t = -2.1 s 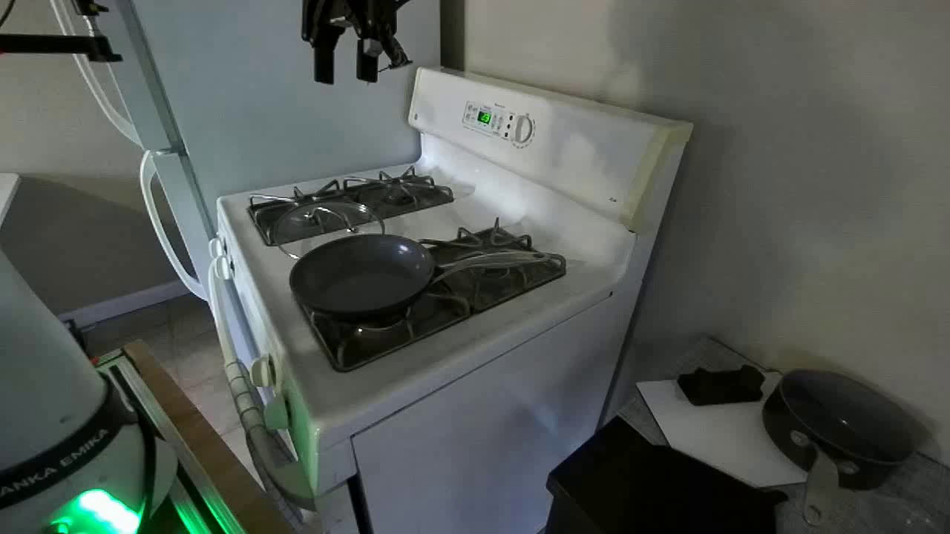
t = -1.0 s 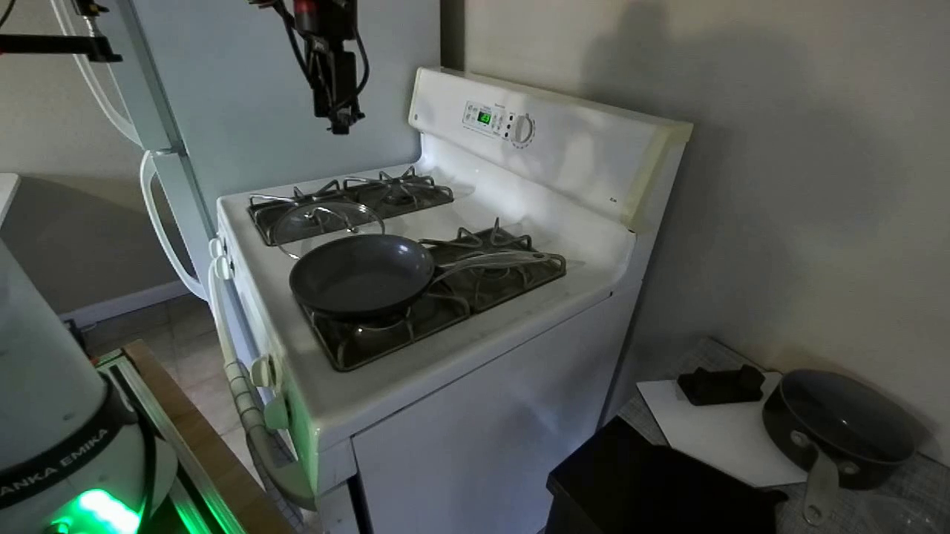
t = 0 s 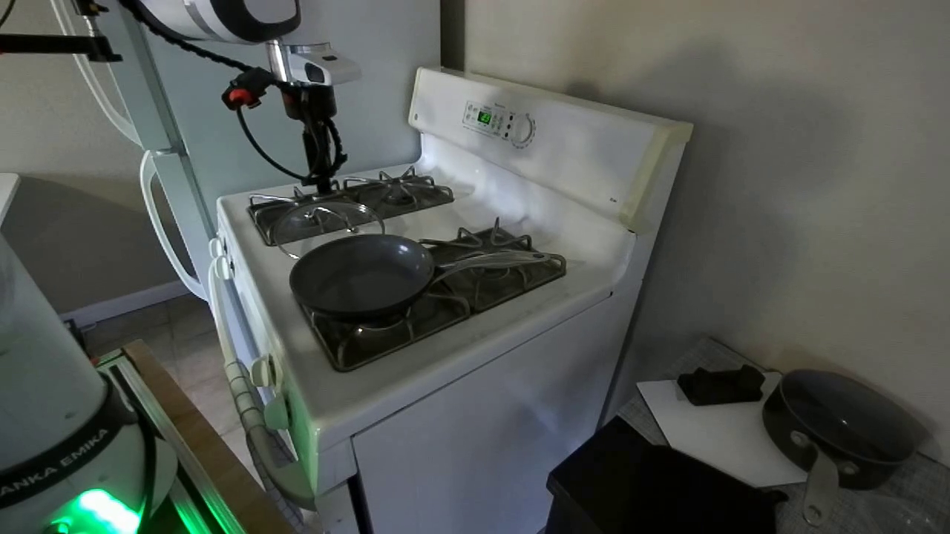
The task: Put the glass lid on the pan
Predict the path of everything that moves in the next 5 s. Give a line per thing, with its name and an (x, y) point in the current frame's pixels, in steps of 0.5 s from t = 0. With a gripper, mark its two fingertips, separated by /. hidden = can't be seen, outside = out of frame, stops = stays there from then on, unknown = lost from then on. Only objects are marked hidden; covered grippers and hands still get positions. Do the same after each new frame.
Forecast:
glass lid: (328, 231) (328, 231) (328, 231) (328, 231) (331, 231) (333, 231) (336, 230) (340, 229) (341, 228) (341, 224) (342, 217)
gripper: (328, 193)/(327, 174) (331, 210)/(329, 192) (332, 217)/(331, 200) (332, 220)/(333, 203) (332, 220)/(334, 208) (334, 224)/(336, 217) (336, 223)/(337, 219) (340, 220)/(341, 219) (340, 218)/(340, 218) (342, 213)/(342, 213) (346, 203)/(346, 203)

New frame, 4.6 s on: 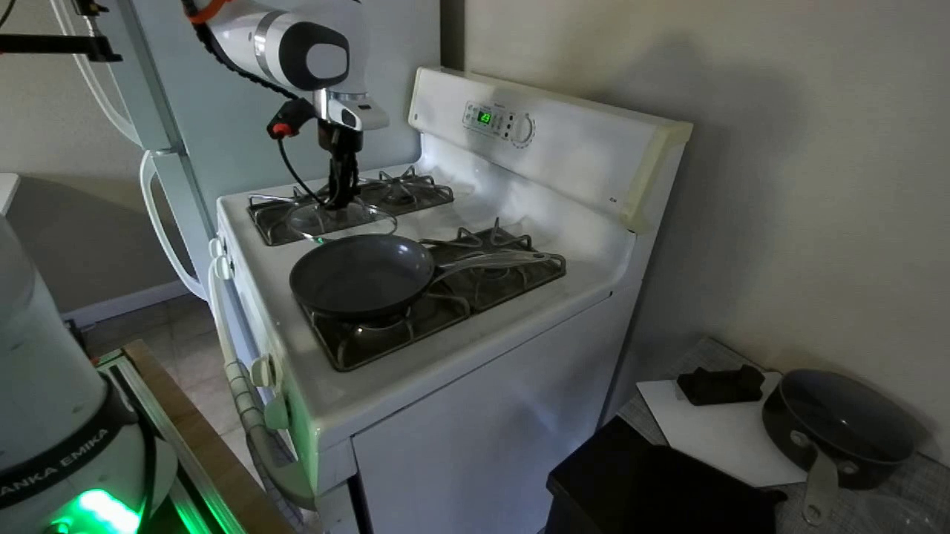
glass lid: (341, 223) (343, 216) (345, 212) (346, 210) (349, 208) (351, 206) (353, 203) (352, 204) (344, 208) (347, 215) (346, 229)
gripper: (343, 210)/(343, 210) (346, 202)/(346, 202) (347, 198)/(347, 198) (347, 197)/(347, 197) (351, 195)/(351, 195) (354, 188)/(354, 188) (354, 184)/(354, 184) (350, 190)/(350, 190) (342, 191)/(342, 191) (346, 196)/(346, 196) (339, 212)/(339, 212)

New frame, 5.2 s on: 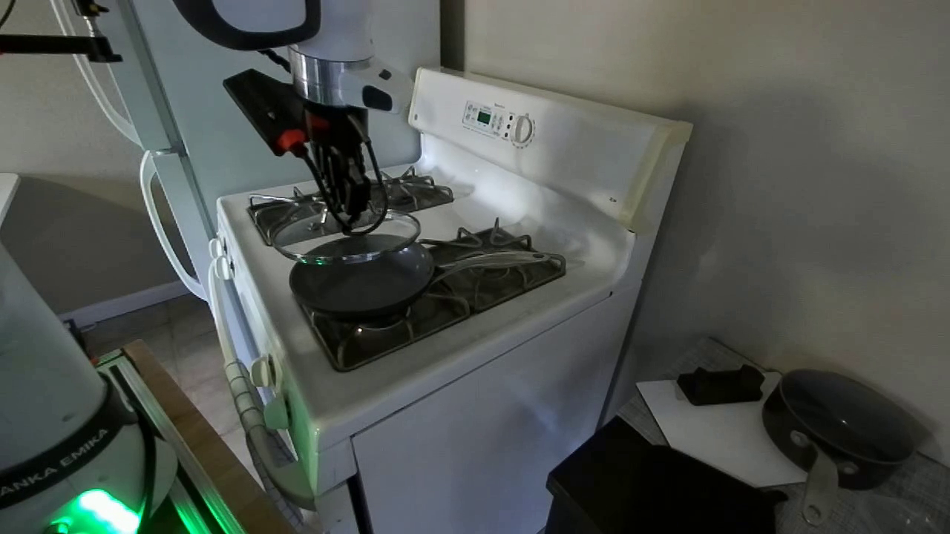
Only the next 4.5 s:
glass lid: (346, 234) (353, 240) (355, 246) (356, 253) (360, 257) (361, 260) stops
gripper: (343, 216)/(343, 216) (348, 220)/(348, 220) (349, 227)/(349, 227) (351, 233)/(351, 233) (355, 238)/(355, 238) (356, 241)/(356, 241) (358, 245)/(356, 243) (374, 248)/(355, 233) (384, 247)/(349, 221) (372, 222)/(330, 204)

